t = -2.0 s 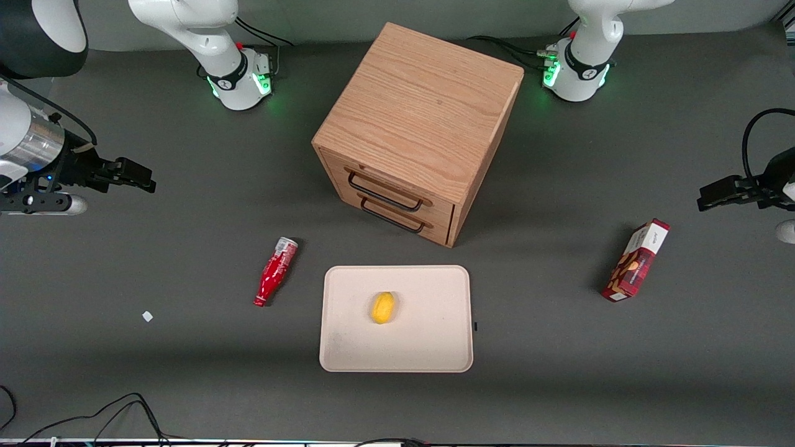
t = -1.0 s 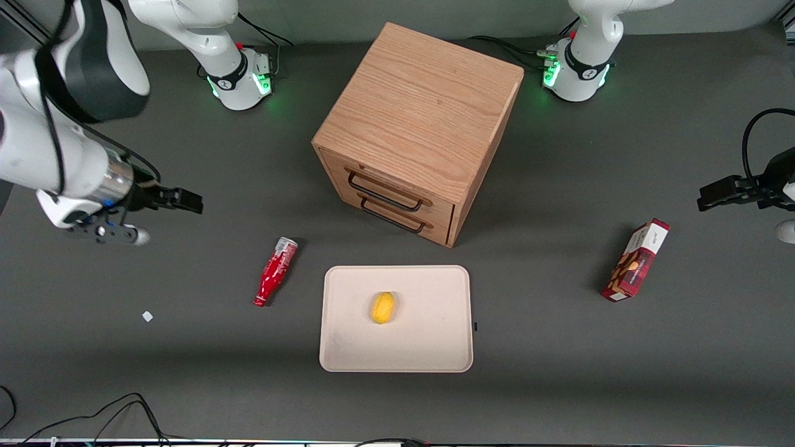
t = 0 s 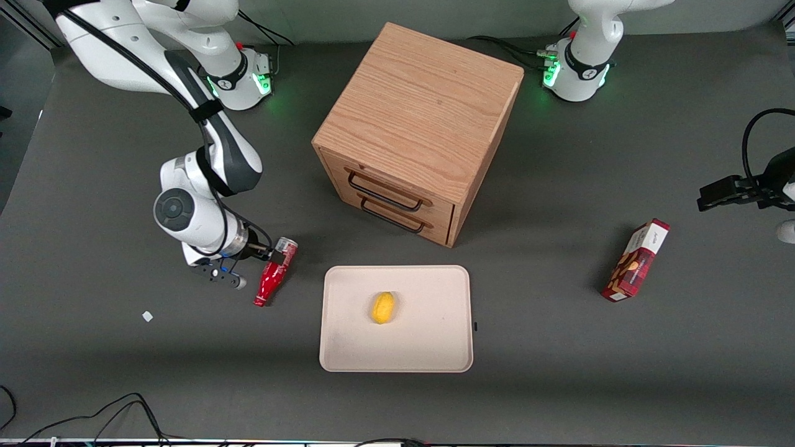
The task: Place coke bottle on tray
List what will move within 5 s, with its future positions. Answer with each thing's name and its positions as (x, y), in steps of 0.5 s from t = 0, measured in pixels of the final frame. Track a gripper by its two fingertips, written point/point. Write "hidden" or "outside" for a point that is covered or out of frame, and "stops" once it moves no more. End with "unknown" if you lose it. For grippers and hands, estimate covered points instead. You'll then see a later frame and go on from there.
red coke bottle: (276, 269) (276, 269) (276, 269) (276, 269) (277, 272) (275, 272) (254, 274) (225, 265) (237, 277) (293, 307) (323, 325)
gripper: (250, 250)/(280, 261) (259, 253)/(287, 265) (266, 255)/(292, 269) (268, 257)/(294, 270) (274, 261)/(290, 268) (274, 262)/(289, 269) (252, 262)/(269, 270) (217, 247)/(237, 255) (234, 261)/(255, 268) (293, 296)/(313, 301) (316, 313)/(335, 315)

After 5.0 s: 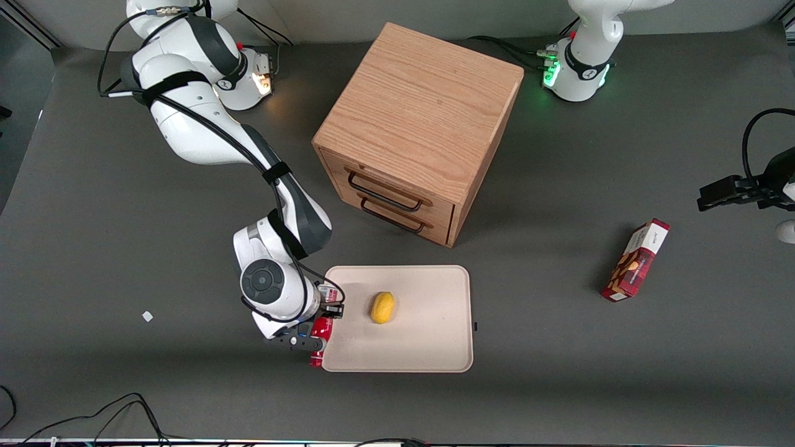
red coke bottle: (323, 325) (332, 328) (332, 328) (336, 327) (342, 327) (342, 327) (345, 326) (350, 325) (355, 325) stops
gripper: (316, 312)/(335, 315) (323, 315)/(342, 316) (323, 315)/(343, 316) (315, 315)/(348, 317) (315, 315)/(348, 317) (314, 316)/(348, 317) (309, 313)/(343, 314) (272, 292)/(308, 296) (198, 247)/(237, 247) (159, 220)/(201, 221) (132, 198)/(175, 197)

